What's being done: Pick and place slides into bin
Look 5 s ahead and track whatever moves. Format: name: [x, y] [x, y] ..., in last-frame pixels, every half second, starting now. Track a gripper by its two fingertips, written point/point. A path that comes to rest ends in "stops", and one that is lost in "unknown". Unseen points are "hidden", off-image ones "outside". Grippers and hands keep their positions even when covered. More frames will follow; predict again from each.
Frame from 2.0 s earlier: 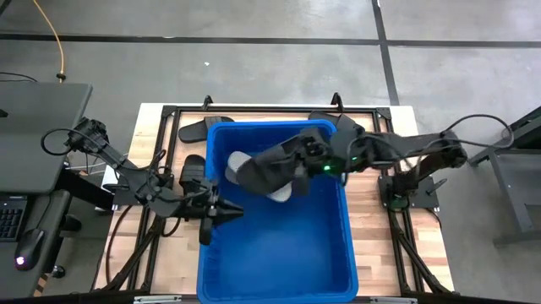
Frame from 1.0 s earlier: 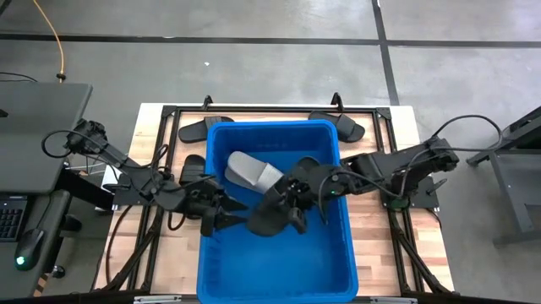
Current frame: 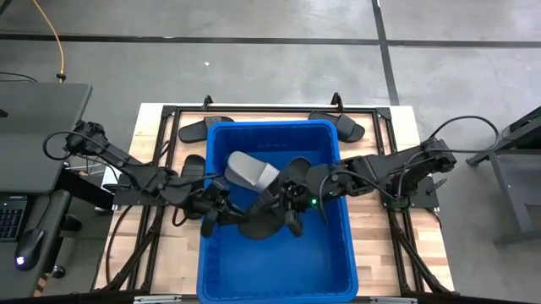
black slide sandal: [275, 199] [272, 215] [263, 174] [253, 134] [250, 118] [251, 118] [255, 122] [259, 126] [275, 137] [287, 181] [278, 217]
robot's left gripper: [248, 220]/[248, 222] [243, 228]/[243, 229] [240, 204]/[240, 206] [235, 161]/[235, 163] [237, 159]/[237, 160] [238, 157]/[238, 159] [246, 161]/[246, 163] [247, 161]/[247, 163] [245, 169]/[244, 179] [219, 153]/[218, 169] [208, 147]/[205, 165]
robot's right gripper: [263, 207]/[263, 206] [270, 179]/[274, 170] [289, 152]/[297, 141] [284, 170]/[293, 161] [280, 178]/[280, 169] [278, 163]/[277, 154] [260, 170]/[259, 160] [259, 164]/[259, 164] [279, 174]/[279, 174] [309, 203]/[309, 203] [303, 230]/[304, 230]

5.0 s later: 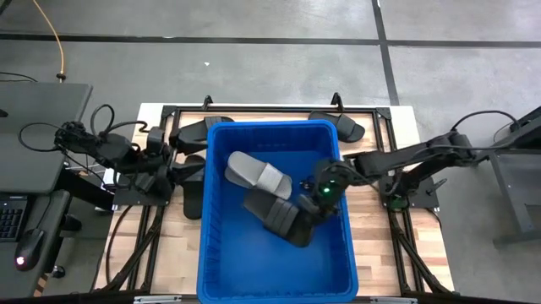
black slide sandal: [278, 217] [268, 236] [260, 233] [261, 225] [264, 224] stops
robot's left gripper: [208, 147]/[205, 165] [209, 156]/[203, 175] [209, 164]/[200, 184] [209, 166]/[199, 186] [208, 173]/[196, 193] [208, 173]/[196, 193] [208, 172]/[196, 193] [206, 168]/[193, 189] [204, 156]/[194, 177] [204, 155]/[195, 175] [203, 159]/[193, 180]
robot's right gripper: [303, 230]/[304, 230] [290, 243]/[290, 243] [281, 239]/[282, 240] [283, 231]/[284, 231] [289, 228]/[295, 228] [288, 217]/[301, 218] [276, 222]/[288, 222] [248, 207]/[256, 205] [262, 205]/[272, 202] [276, 233]/[289, 230] [270, 236]/[283, 234]

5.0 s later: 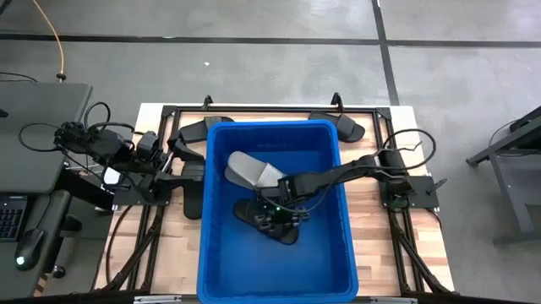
black slide sandal: [266, 221] [266, 221] [266, 222] [262, 225] [260, 232] [261, 238] stops
robot's right gripper: [270, 236]/[283, 234] [265, 217]/[266, 217] [275, 204]/[276, 204] [277, 209]/[277, 209] [273, 226]/[273, 226] [271, 218]/[271, 218] [262, 212]/[262, 212] [266, 213]/[266, 213] [262, 212]/[262, 212] [258, 212]/[258, 212] [257, 219]/[257, 219]

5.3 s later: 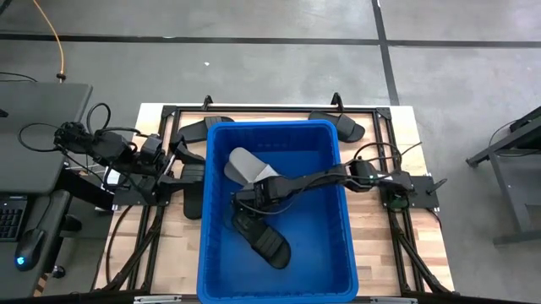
black slide sandal: [261, 239] [260, 248] [259, 256] [259, 263] stops
robot's left gripper: [205, 163]/[195, 184] [205, 164]/[195, 184] [204, 164]/[194, 185] [204, 166]/[193, 186] [202, 165]/[189, 186] [192, 146]/[181, 166] [180, 124]/[182, 143] [185, 131]/[191, 152] [189, 134]/[196, 154] [198, 152]/[199, 173] [186, 152]/[191, 171]
robot's right gripper: [257, 216]/[257, 216] [257, 227]/[257, 227] [264, 249]/[264, 249] [262, 232]/[262, 232] [256, 227]/[256, 227] [259, 199]/[267, 191] [278, 161]/[287, 153] [298, 155]/[306, 147] [310, 134]/[310, 126] [337, 136]/[330, 132] [333, 142]/[327, 138]

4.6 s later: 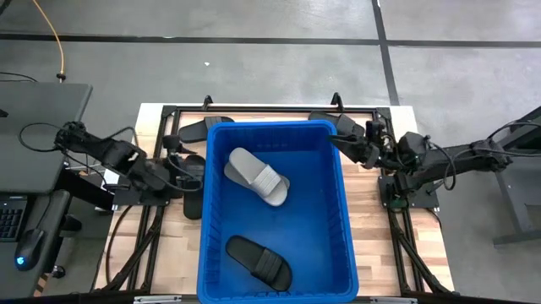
robot's left gripper: [197, 154]/[198, 175] [186, 154]/[191, 172] [190, 161]/[197, 179] [191, 155]/[198, 172] [186, 159]/[192, 175] [188, 158]/[197, 174] [204, 166]/[205, 178] [198, 136]/[202, 141] [186, 148]/[193, 155] [182, 161]/[185, 172] [180, 152]/[179, 168]
robot's right gripper: [333, 140]/[327, 136] [334, 143]/[327, 139] [334, 145]/[327, 140] [332, 147]/[325, 142] [331, 148]/[325, 143] [328, 151]/[322, 146] [326, 153]/[322, 148] [327, 153]/[322, 149] [327, 156]/[321, 151] [323, 158]/[320, 153] [320, 160]/[319, 155]

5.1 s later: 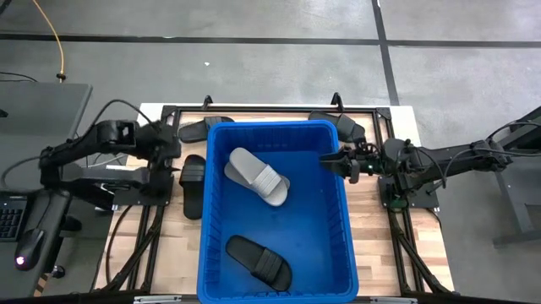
robot's left gripper: [180, 154]/[179, 170] [189, 171]/[184, 188] [193, 180]/[184, 194] [189, 175]/[180, 188] [177, 176]/[177, 193] [176, 179]/[182, 194] [193, 178]/[200, 192] [193, 176]/[201, 189] [193, 177]/[201, 189] [192, 169]/[201, 182] [192, 165]/[200, 176]

